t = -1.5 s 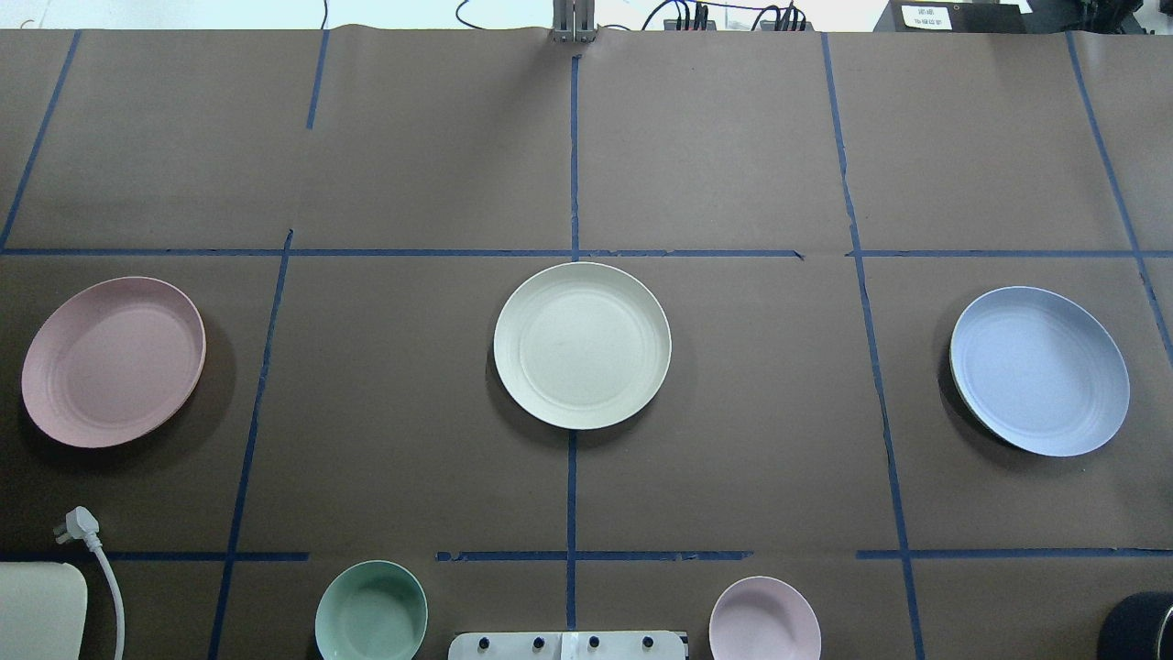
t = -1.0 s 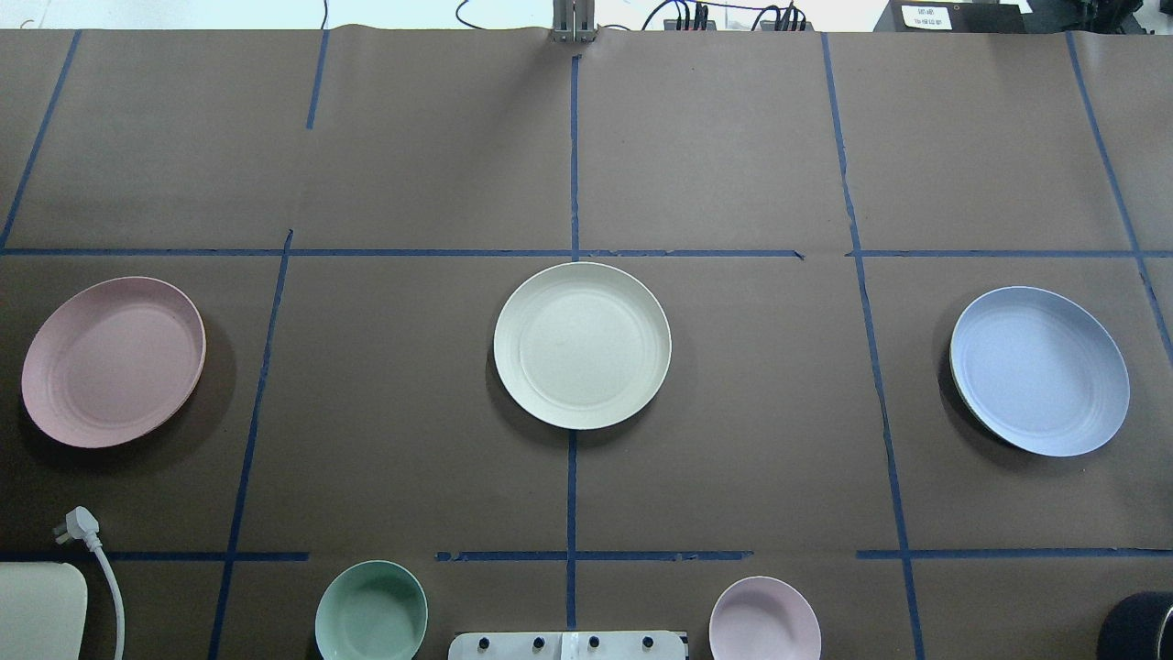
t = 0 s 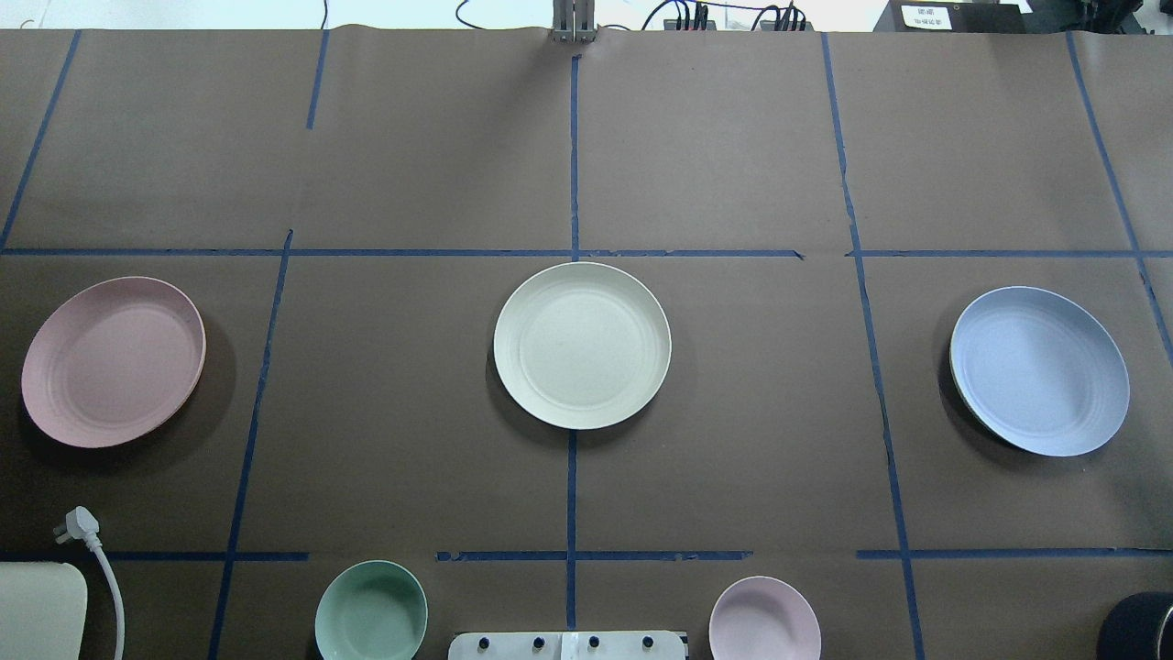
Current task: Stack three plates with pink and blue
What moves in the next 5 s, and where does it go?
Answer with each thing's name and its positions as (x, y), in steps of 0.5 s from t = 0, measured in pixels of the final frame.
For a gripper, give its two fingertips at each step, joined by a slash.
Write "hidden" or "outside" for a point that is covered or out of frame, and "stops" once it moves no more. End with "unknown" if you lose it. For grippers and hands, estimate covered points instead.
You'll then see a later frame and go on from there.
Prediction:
pink plate: (114, 361) (110, 363) (106, 364) (167, 351) (293, 323) (419, 294) (518, 296) (578, 332) (583, 340) stops
robot's left gripper: outside outside/(36, 342) (28, 368)/(63, 367) (60, 376)/(68, 376) (142, 329)/(144, 328) (312, 293)/(314, 292) (454, 324)/(457, 323) (493, 348)/(496, 347) (473, 353)/(506, 343) (306, 297)/(372, 296) outside/(73, 284)

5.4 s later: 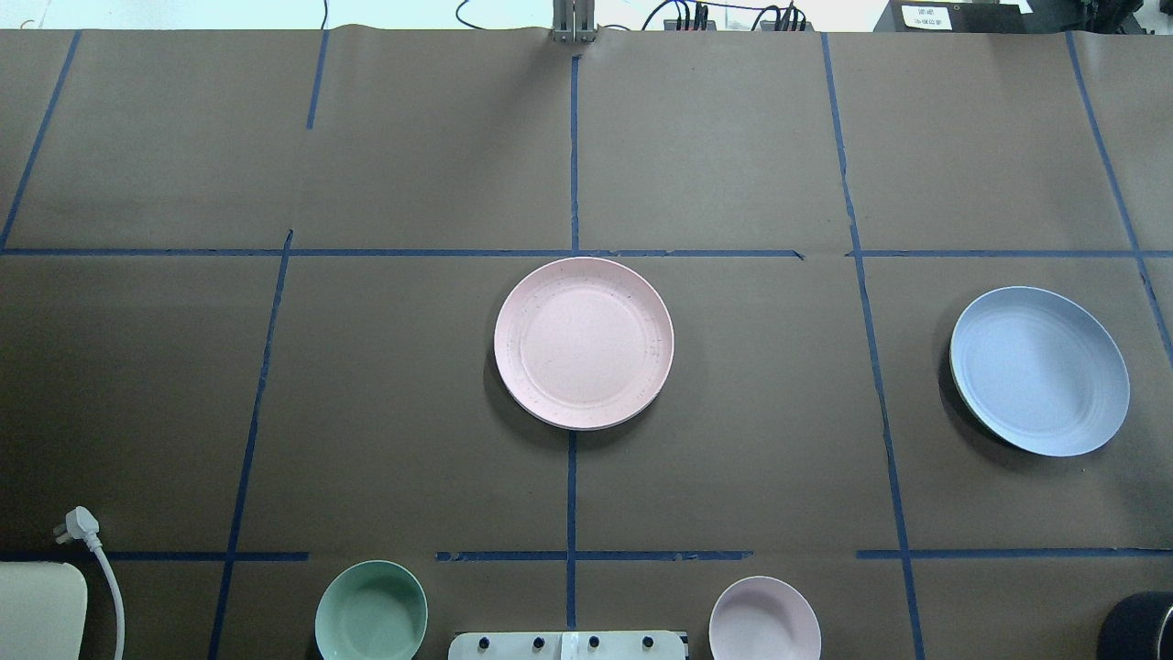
blue plate: (1039, 370) (1039, 370) (1039, 370) (1039, 370) (1041, 369) (997, 353) (867, 292) (713, 295) (607, 321) (586, 334) (585, 339)
robot's right gripper: outside outside (1125, 348)/outside (1093, 358)/(1139, 361) (1103, 362)/(1108, 362) (1073, 358)/(1076, 358) (938, 295)/(941, 296) (774, 315)/(777, 316) (677, 339)/(680, 340) (663, 340)/(679, 346) (695, 297)/(758, 317)

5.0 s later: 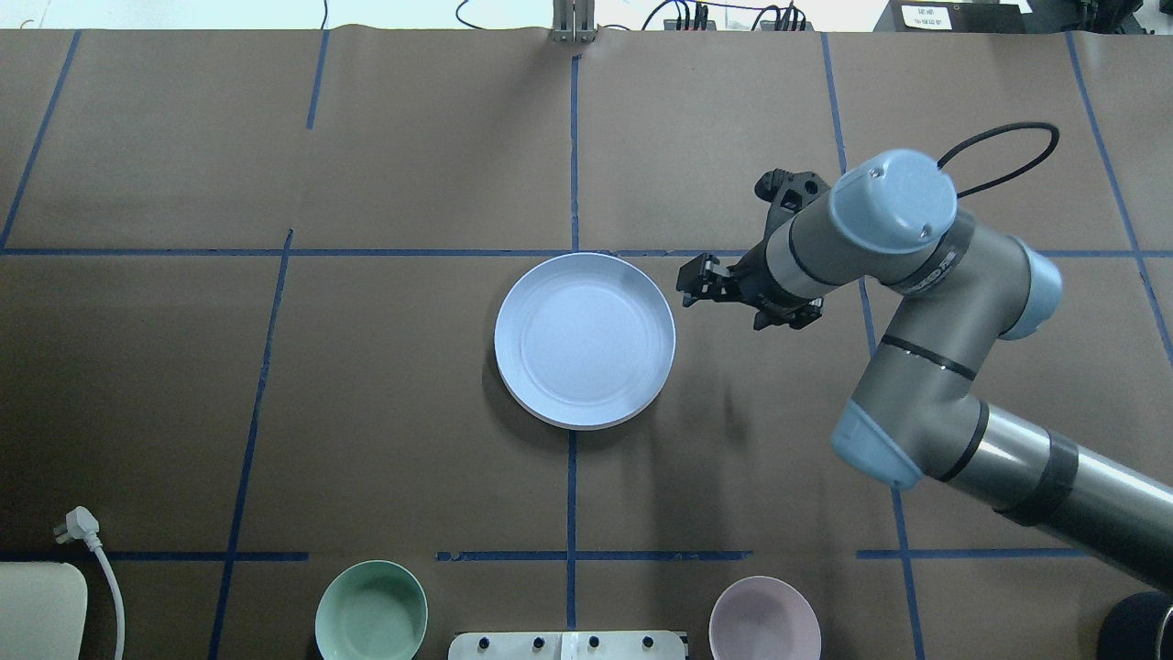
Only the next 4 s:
robot's right gripper: (695, 297)/(758, 317) (890, 217)/(959, 219) outside outside outside stops

